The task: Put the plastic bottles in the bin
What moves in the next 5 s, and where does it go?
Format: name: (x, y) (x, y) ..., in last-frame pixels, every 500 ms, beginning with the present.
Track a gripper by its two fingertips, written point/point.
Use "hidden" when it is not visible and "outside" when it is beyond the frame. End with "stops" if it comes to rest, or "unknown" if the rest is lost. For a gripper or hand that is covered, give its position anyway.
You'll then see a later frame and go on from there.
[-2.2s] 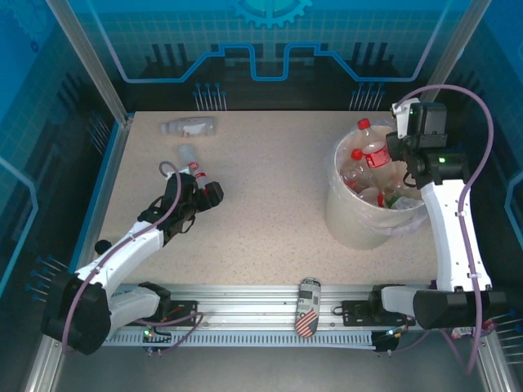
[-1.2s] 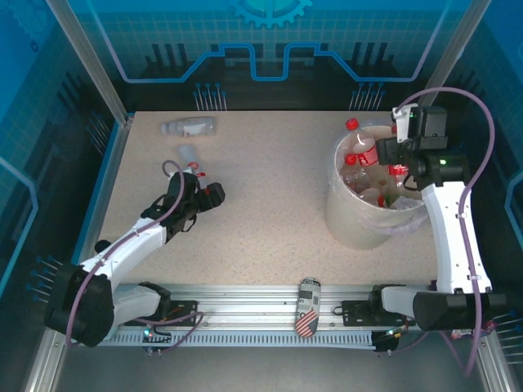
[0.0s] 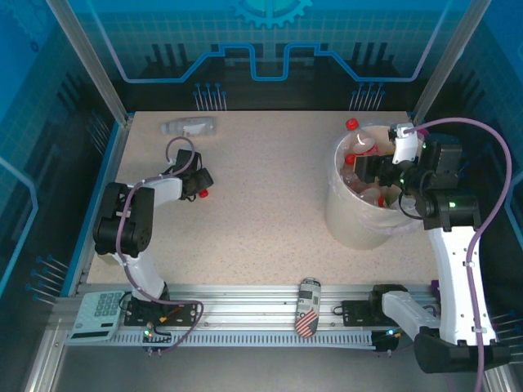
water bottle with red cap: (194, 169) (191, 168) (200, 167) (234, 165) (262, 154) (283, 131) (303, 109) (402, 125) (386, 173) (382, 188) (382, 186)
robot's left gripper: (188, 189)/(204, 180) (190, 185)/(199, 180) (203, 177)/(212, 175) (238, 184)/(246, 186) (250, 187)/(258, 190) (245, 184)/(265, 192) (210, 193)/(233, 184) (209, 199)/(232, 187) stops
robot's right gripper: (359, 159)/(385, 155) (360, 159)/(386, 155) (342, 157)/(365, 151) (272, 153)/(293, 146) (252, 150)/(270, 148) (254, 148)/(265, 147) (301, 93)/(315, 85) (398, 109)/(417, 105) (377, 153)/(391, 149) (375, 170)/(388, 168) (371, 154)/(397, 150)

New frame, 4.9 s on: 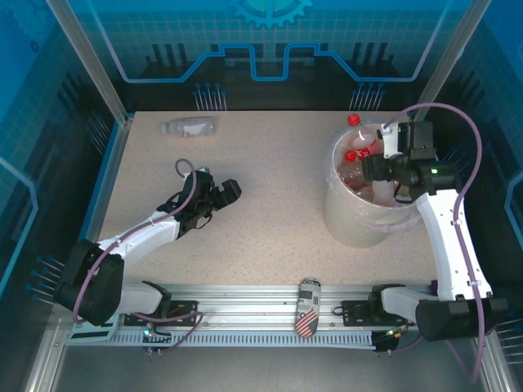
clear bottle with white cap: (190, 127) (190, 127) (190, 127) (190, 127) (190, 127) (199, 124) (217, 119) (235, 113) (284, 119) (338, 130) (353, 144)
robot's left gripper: (212, 200)/(235, 188) (204, 195)/(226, 180) (174, 157)/(186, 134) (174, 140)/(179, 117) (181, 140)/(184, 119) (182, 139)/(184, 123) (193, 150)/(198, 134) (220, 126)/(229, 112) (269, 91)/(282, 83) (324, 120)/(342, 120) (338, 124)/(358, 126)
robot's right gripper: (369, 164)/(393, 160) (362, 150)/(386, 145) (352, 160)/(373, 156) (352, 166)/(373, 163) (354, 174)/(376, 170) (356, 174)/(379, 171) (356, 166)/(378, 162) (349, 157)/(372, 151) (392, 151)/(411, 152) (377, 159)/(391, 160) (385, 158)/(400, 159)

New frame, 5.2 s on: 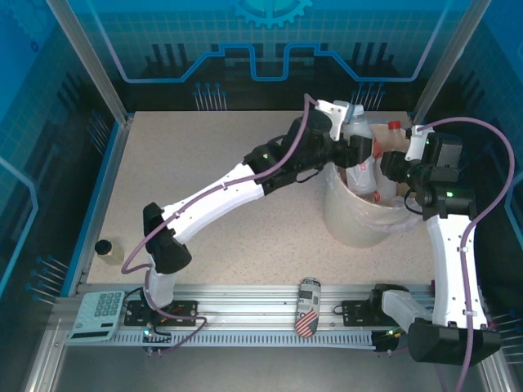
water bottle with red cap: (386, 185) (388, 185) (390, 185) (389, 188) (390, 191) (389, 192) (374, 192) (360, 191) (339, 190) (316, 190) (293, 190)
clear bottle with white cap: (360, 151) (366, 162) (367, 164) (368, 165) (370, 167) (369, 169) (353, 168) (336, 168) (312, 168) (288, 169) (264, 169)
white bin with plastic liner: (379, 183) (379, 183) (379, 183) (379, 183) (379, 183) (376, 183) (361, 182) (345, 181) (322, 181) (299, 181) (275, 181)
cola bottle with red label: (370, 150) (368, 150) hidden hidden hidden hidden hidden (322, 154) (303, 154) (279, 155) (254, 155)
cola bottle with red label: (397, 161) (399, 160) (399, 159) (395, 160) (394, 160) (392, 160) (376, 159) (360, 157) (336, 157) (313, 156) (290, 156)
clear bottle with red cap: hidden hidden hidden (351, 179) (351, 179) (348, 179) (333, 179) (317, 179) (295, 180) (272, 181) (248, 182)
robot's left gripper: (349, 137)/(369, 142) (356, 150)/(376, 157) (351, 146)/(382, 159) (352, 133)/(368, 139) (365, 147)/(376, 151) (357, 145)/(384, 154) (293, 108)/(324, 113) (217, 153)/(245, 149) (165, 183)/(193, 173) (155, 196)/(184, 185) (154, 198)/(182, 191)
robot's right gripper: (388, 157)/(402, 159) (392, 156)/(406, 158) (390, 145)/(406, 147) (388, 142)/(404, 143) (389, 142)/(405, 144) (410, 146)/(431, 151) (419, 156)/(442, 168) (384, 150)/(402, 156) (321, 152)/(337, 153) (302, 150)/(326, 149) (340, 177)/(369, 174)

